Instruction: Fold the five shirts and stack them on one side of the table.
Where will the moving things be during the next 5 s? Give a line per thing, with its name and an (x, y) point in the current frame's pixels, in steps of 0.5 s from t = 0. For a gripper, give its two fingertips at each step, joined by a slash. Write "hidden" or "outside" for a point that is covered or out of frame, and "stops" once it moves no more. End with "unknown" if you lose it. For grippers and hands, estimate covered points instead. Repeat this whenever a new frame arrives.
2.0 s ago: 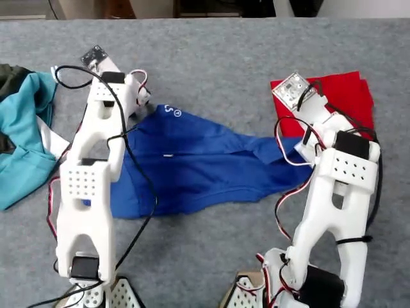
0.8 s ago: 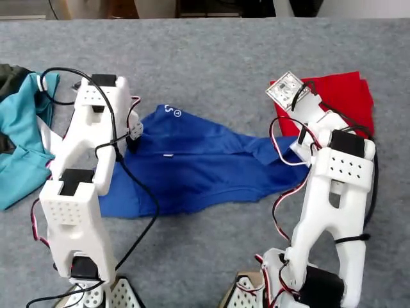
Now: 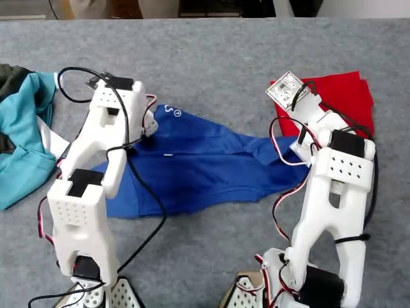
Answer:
blue T-shirt with white print: (192, 168) (190, 168) (190, 168) (192, 163) (202, 139) (213, 116) (222, 117) (227, 207) (210, 176) (193, 145) (176, 114)
left gripper: (135, 155)/(115, 148) (133, 158)/(113, 151) (126, 155)/(114, 151) (119, 142)/(113, 141) (109, 90)/(103, 91) (99, 37)/(94, 40) (33, 67)/(23, 71) (33, 173)/(22, 178) (48, 138)/(38, 142) (62, 103)/(54, 106) (76, 68)/(70, 71)
right gripper: (305, 158)/(310, 154) (305, 158)/(310, 154) (305, 158)/(310, 154) (309, 148)/(315, 145) (332, 100)/(338, 98) (354, 53)/(361, 51) (404, 59)/(409, 58) (404, 157)/(409, 155) (358, 110)/(364, 107) (312, 62)/(318, 59) (266, 14)/(273, 12)

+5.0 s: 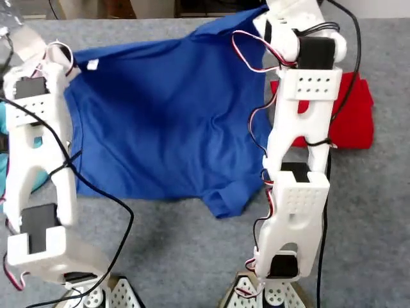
blue T-shirt with white print: (176, 114) (168, 83) (190, 123) (212, 188) (178, 135) (170, 122) (173, 125) (178, 149) (177, 155) stops
left gripper: (76, 68)/(70, 71) (17, 22)/(10, 27) outside outside (14, 95)/(5, 99) (41, 93)/(33, 96) (74, 90)/(69, 92) (92, 153)/(86, 155) (93, 175)/(87, 176) (93, 187)/(86, 188) (94, 193)/(86, 194)
right gripper: (266, 14)/(273, 12) outside (394, 83)/(407, 80) (397, 126)/(409, 122) outside outside (251, 10)/(258, 8) (261, 69)/(268, 67) (269, 135)/(275, 132) (270, 182)/(275, 179) (272, 199)/(278, 195)

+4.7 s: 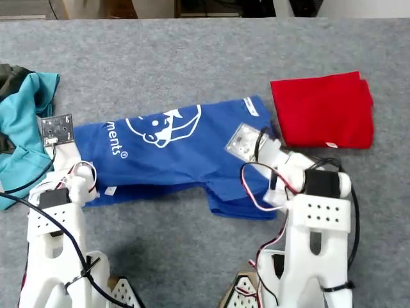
left gripper: (94, 191)/(88, 193) (95, 193)/(84, 195) (86, 172)/(71, 174) (78, 147)/(61, 152) (80, 144)/(67, 149) (83, 141)/(72, 146) (85, 147)/(74, 154) (88, 156)/(78, 163) (89, 161)/(81, 167) stops
right gripper: (272, 194)/(277, 191) (272, 202)/(279, 198) (271, 194)/(283, 187) (268, 172)/(284, 163) (262, 145)/(275, 136) (256, 117)/(267, 109) (259, 107)/(271, 99) (245, 170)/(254, 156) (232, 212)/(238, 196) (228, 211)/(232, 199) (225, 200)/(229, 191)

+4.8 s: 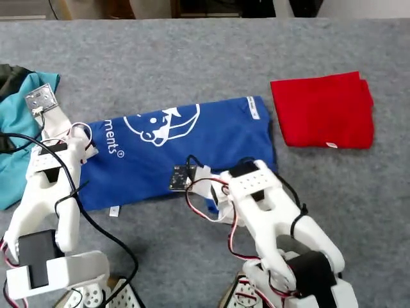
blue T-shirt with white print: (172, 157) (169, 154) (167, 151) (165, 150) (164, 149) stops
left gripper: (89, 161)/(81, 167) (88, 160)/(81, 166) (88, 159)/(80, 165) (88, 159)/(80, 165) (88, 159)/(80, 165) (88, 159)/(80, 165) (86, 158)/(77, 164) (84, 157)/(75, 163) (81, 161)/(69, 167) (76, 168)/(60, 173) (77, 175)/(54, 173)
right gripper: (225, 210)/(229, 200) (224, 184)/(228, 176) (222, 157)/(226, 152) (224, 154)/(230, 148) (226, 151)/(233, 144) (229, 149)/(237, 140) (232, 150)/(242, 140) (235, 151)/(248, 140) (230, 168)/(243, 158) (222, 196)/(233, 189) (220, 201)/(231, 194)

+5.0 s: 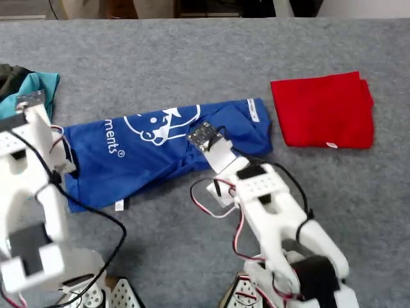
blue T-shirt with white print: (163, 148) (163, 148) (163, 148) (165, 148) (181, 142) (209, 137) (216, 135) stops
left gripper: (77, 175)/(54, 173) (80, 173)/(57, 176) (84, 172)/(61, 178) (86, 169)/(76, 172) (126, 140)/(120, 142) (207, 125)/(200, 124) (231, 112)/(217, 111) (239, 98)/(217, 96) (156, 102)/(139, 101) (145, 118)/(132, 116) (164, 112)/(152, 111)
right gripper: (220, 201)/(231, 194) (220, 201)/(230, 194) (219, 201)/(229, 194) (219, 201)/(229, 194) (239, 185)/(250, 178) (306, 187)/(321, 185) (316, 188)/(332, 186) (310, 187)/(325, 184) (255, 150)/(268, 143) (250, 145)/(261, 138) (258, 141)/(269, 134)

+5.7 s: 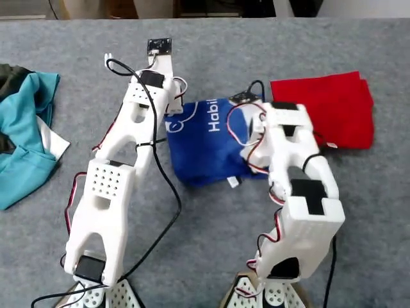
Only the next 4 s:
blue T-shirt with white print: (218, 139) (215, 137) (215, 137) (215, 137) (215, 137) (212, 134) (250, 107) (286, 108) (320, 119)
left gripper: (173, 118)/(165, 117) (167, 113)/(159, 112) (153, 103)/(143, 102) (140, 94)/(126, 93) (138, 98)/(125, 95) (138, 99)/(124, 96) (138, 99)/(124, 96) (138, 99)/(123, 94) (138, 98)/(122, 92)
right gripper: (251, 166)/(261, 159) (269, 141)/(281, 133) (254, 152)/(271, 148) (240, 163)/(261, 162) (231, 147)/(259, 148) (229, 138)/(242, 138) (268, 104)/(276, 105) (309, 99)/(317, 102) (348, 103)/(357, 107)

